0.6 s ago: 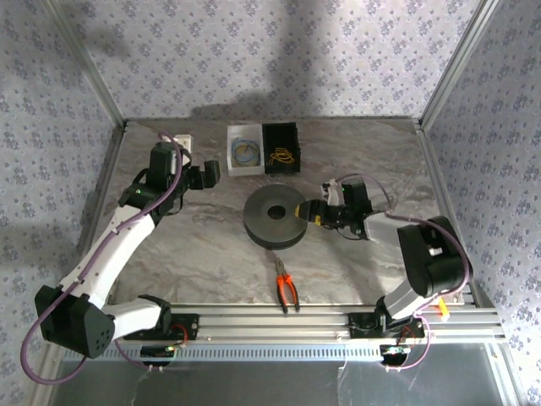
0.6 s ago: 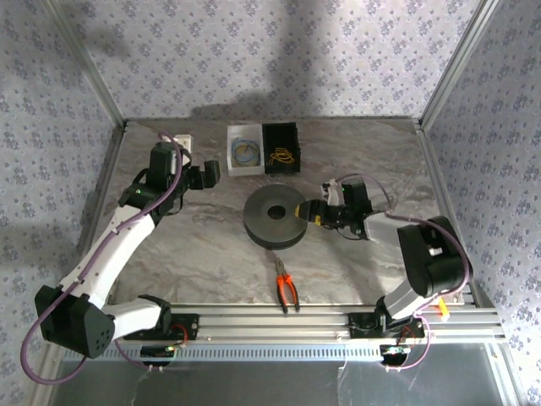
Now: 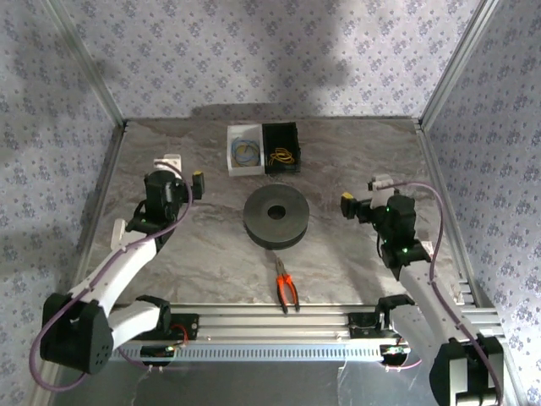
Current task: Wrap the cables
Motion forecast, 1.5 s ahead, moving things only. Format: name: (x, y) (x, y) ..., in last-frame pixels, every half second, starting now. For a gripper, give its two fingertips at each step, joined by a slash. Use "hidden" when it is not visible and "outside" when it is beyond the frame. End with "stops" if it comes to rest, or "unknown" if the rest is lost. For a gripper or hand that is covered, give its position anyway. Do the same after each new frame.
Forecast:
robot's left gripper: (162, 174)/(195, 173) (147, 194)/(178, 190) stops
robot's right gripper: (346, 193)/(377, 188) (360, 202)/(390, 201) (357, 194)/(385, 193) (358, 192)/(386, 192)

